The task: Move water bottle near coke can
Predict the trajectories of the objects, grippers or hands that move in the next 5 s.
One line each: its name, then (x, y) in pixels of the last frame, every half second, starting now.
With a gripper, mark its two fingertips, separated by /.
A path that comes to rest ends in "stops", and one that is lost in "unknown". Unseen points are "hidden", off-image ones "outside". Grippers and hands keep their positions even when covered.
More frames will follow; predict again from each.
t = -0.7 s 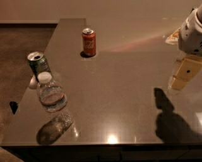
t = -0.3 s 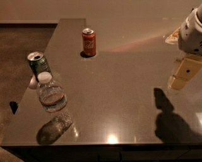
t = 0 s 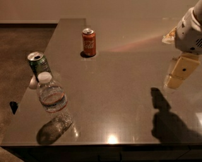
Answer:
clear plastic water bottle: (55, 101) (55, 101) (55, 101) (55, 101) (55, 101) (55, 101) (55, 101) (55, 101) (54, 101) (57, 96) (68, 84)
robot gripper with yellow fingers: (168, 90)/(163, 40) (151, 94)/(147, 44) (134, 100)/(130, 49) (118, 108)/(114, 54) (101, 115)/(98, 60) (85, 119)/(86, 63) (68, 124)/(72, 66) (52, 128)/(58, 70) (42, 121)/(50, 74) (40, 108)/(49, 74) (50, 91)/(60, 64)

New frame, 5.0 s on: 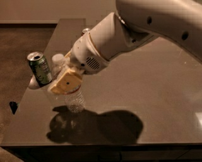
clear plastic water bottle: (68, 84) (84, 65) (100, 46) (107, 38) (110, 35) (109, 35) (108, 36) (104, 40) (101, 42) (99, 43) (99, 43)
robot gripper with yellow fingers: (50, 91)/(60, 64) (67, 69)/(75, 47) (83, 48)/(91, 30) (93, 37)/(99, 23) (96, 32)/(101, 21) (96, 32)/(101, 21) (96, 33)/(101, 23) (92, 36)/(97, 26) (89, 38)/(94, 28) (88, 40)/(94, 29) (87, 43)/(97, 26)

